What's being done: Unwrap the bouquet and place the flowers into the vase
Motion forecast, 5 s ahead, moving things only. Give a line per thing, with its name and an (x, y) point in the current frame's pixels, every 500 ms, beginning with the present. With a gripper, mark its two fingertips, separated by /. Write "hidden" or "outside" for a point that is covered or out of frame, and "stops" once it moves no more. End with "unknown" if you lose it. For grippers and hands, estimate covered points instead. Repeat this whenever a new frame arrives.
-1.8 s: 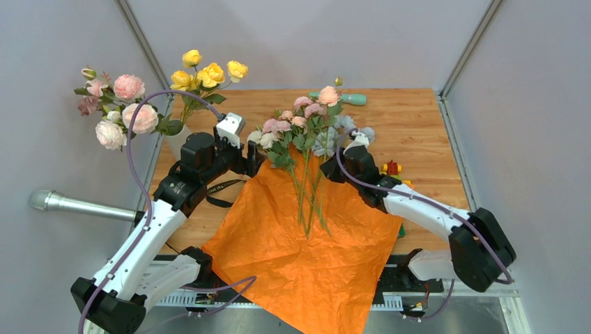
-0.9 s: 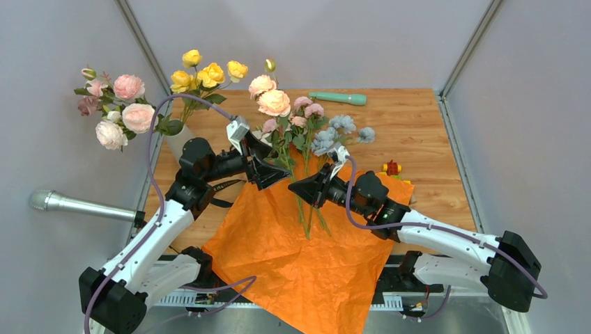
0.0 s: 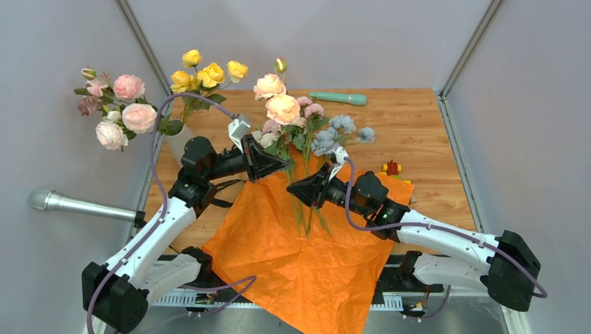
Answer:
peach rose stem: (282, 130) (251, 112) (195, 76) (170, 59) (155, 47) (155, 49) (167, 65) (177, 81) (181, 85) (183, 92) (181, 99)
robot's left gripper: (289, 163)/(289, 163) (263, 148)/(263, 148) (209, 112)/(209, 112) (172, 85)/(172, 85) (160, 69)/(160, 69) (162, 73)/(162, 73) (174, 93)/(174, 93) (179, 108)/(179, 108) (181, 113)/(181, 113) (180, 116)/(185, 116) (170, 115)/(190, 116)
robot's right gripper: (288, 186)/(291, 183) (295, 186)/(309, 173) (320, 189)/(339, 177) (334, 194)/(356, 185) (333, 196)/(355, 187) (332, 198)/(353, 189) (330, 199)/(351, 190) stops

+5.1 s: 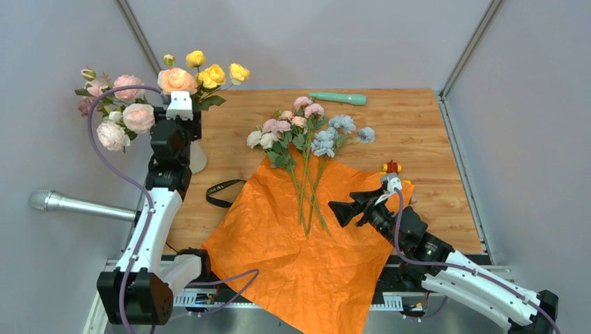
pink rose stem: (307, 152) (307, 152) (307, 152) (307, 152) (307, 152) (307, 152) (307, 152) (304, 152) (304, 150) (305, 145) (302, 136)
robot's left gripper: (169, 115)/(191, 115) (175, 123)/(204, 123) (191, 139)/(219, 141) (225, 162)/(248, 170) (229, 164)/(251, 172) (231, 164)/(253, 173) (231, 164)/(253, 173) (232, 164)/(253, 173) (232, 164)/(254, 173) (232, 165)/(254, 174) (265, 168)/(283, 180)
robot's right gripper: (330, 202)/(350, 193) (329, 203)/(349, 194) (326, 202)/(346, 194) (314, 200)/(333, 196) (302, 190)/(314, 190) (300, 184)/(308, 185) (302, 180)/(307, 180) (303, 181)/(304, 181) (303, 178)/(304, 178) (307, 177)/(308, 177) (306, 185)/(307, 184)

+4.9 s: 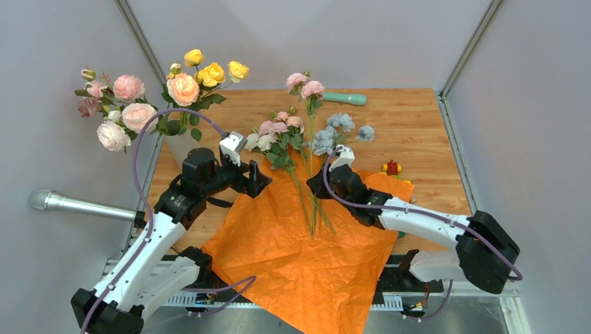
pink rose stem: (307, 138) (284, 127) (268, 132) (261, 126) (258, 117) (234, 98) (186, 76) (147, 60) (132, 49) (138, 58) (151, 76)
robot's left gripper: (252, 168)/(271, 179) (280, 156)/(293, 167) (277, 149)/(288, 157) (280, 153)/(281, 153) (280, 150)/(280, 150) (254, 126)/(254, 126) (195, 94)/(195, 94) (159, 73)/(159, 73) (145, 54)/(145, 54) (151, 67)/(151, 67) (160, 90)/(160, 90)
robot's right gripper: (308, 181)/(310, 181) (297, 197)/(297, 196) (289, 206)/(290, 205) (286, 210)/(287, 210) (284, 212)/(288, 206) (290, 212)/(309, 196) (311, 207)/(333, 195) (326, 203)/(348, 193) stops

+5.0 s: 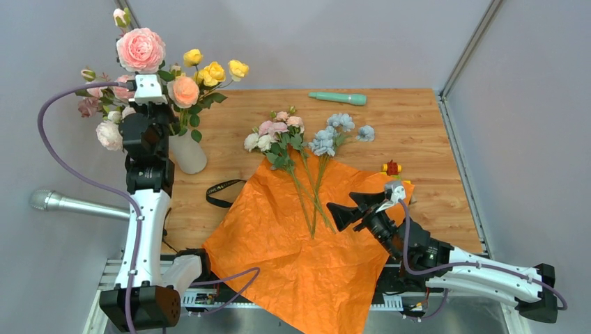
pink rose stem: (151, 76) (151, 89) (155, 93) (154, 100) (155, 101) (155, 104) (159, 108) (162, 110) (164, 109) (169, 112) (169, 111)
robot's left gripper: (160, 89)/(160, 89) (162, 104)/(162, 104) (167, 111)/(167, 111) (165, 113)/(173, 112) (162, 116)/(180, 113) (172, 126)/(192, 122) (176, 132)/(199, 128) (189, 152)/(211, 147) (200, 158)/(223, 159) (209, 164)/(232, 167) (209, 167)/(232, 170)
robot's right gripper: (328, 204)/(350, 194) (329, 205)/(350, 195) (329, 207)/(349, 197) (329, 207)/(349, 197) (329, 207)/(349, 197) (328, 208)/(348, 197) (327, 208)/(347, 198) (324, 210)/(345, 200) (320, 209)/(344, 200) (303, 210)/(320, 204) (296, 201)/(304, 198)

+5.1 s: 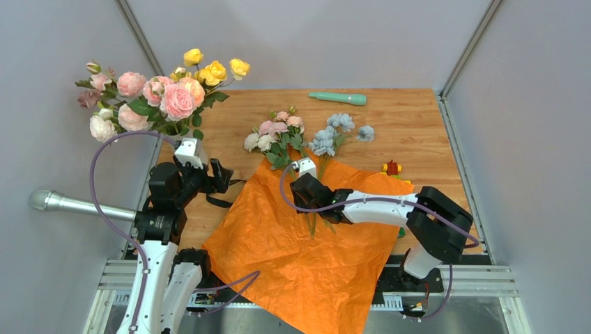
pink rose stem: (289, 166) (289, 166) (289, 166) (286, 167) (285, 159) (287, 158) (287, 157) (283, 159) (281, 164) (282, 163) (280, 154)
robot's left gripper: (209, 167)/(231, 170) (209, 167)/(231, 171) (209, 167)/(231, 171) (208, 167)/(231, 171) (209, 167)/(232, 171) (232, 175)/(251, 182) (270, 179)/(282, 186) (289, 173)/(299, 178) (293, 167)/(297, 168) (295, 168)/(295, 168) (298, 165)/(298, 165)
robot's right gripper: (296, 201)/(303, 198) (297, 196)/(303, 194) (295, 194)/(299, 192) (296, 192)/(297, 192) (294, 183)/(296, 183) (305, 185)/(306, 185) (312, 201)/(313, 200) (312, 208)/(312, 207) (311, 212)/(311, 211) (311, 213)/(312, 212) (309, 216)/(319, 204)

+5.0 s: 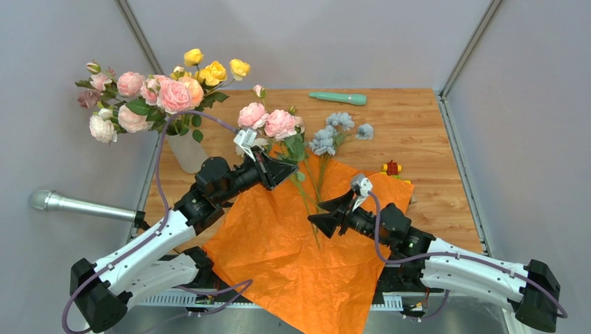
pink rose stem: (167, 109) (167, 111) (168, 111) (166, 110) (160, 107) (157, 106) (157, 107) (159, 112) (154, 111) (150, 114) (147, 116)
pink rose stem: (280, 155) (276, 139) (232, 115) (212, 97) (200, 82) (190, 68) (188, 64) (186, 64) (191, 77) (187, 86) (180, 93)
robot's left gripper: (297, 165)/(297, 165) (285, 159)/(285, 159) (236, 126)/(236, 126) (212, 105)/(212, 105) (202, 90)/(202, 90) (194, 71)/(194, 71) (191, 68)/(191, 68) (187, 63)/(187, 63) (195, 83)/(195, 83) (189, 93)/(189, 93) (184, 101)/(184, 101)
robot's right gripper: (309, 216)/(318, 204) (311, 215)/(327, 200) (314, 213)/(332, 199) (316, 214)/(334, 200) (317, 213)/(335, 200) (315, 215)/(334, 201) (315, 216)/(333, 203) (311, 219)/(329, 206) stops

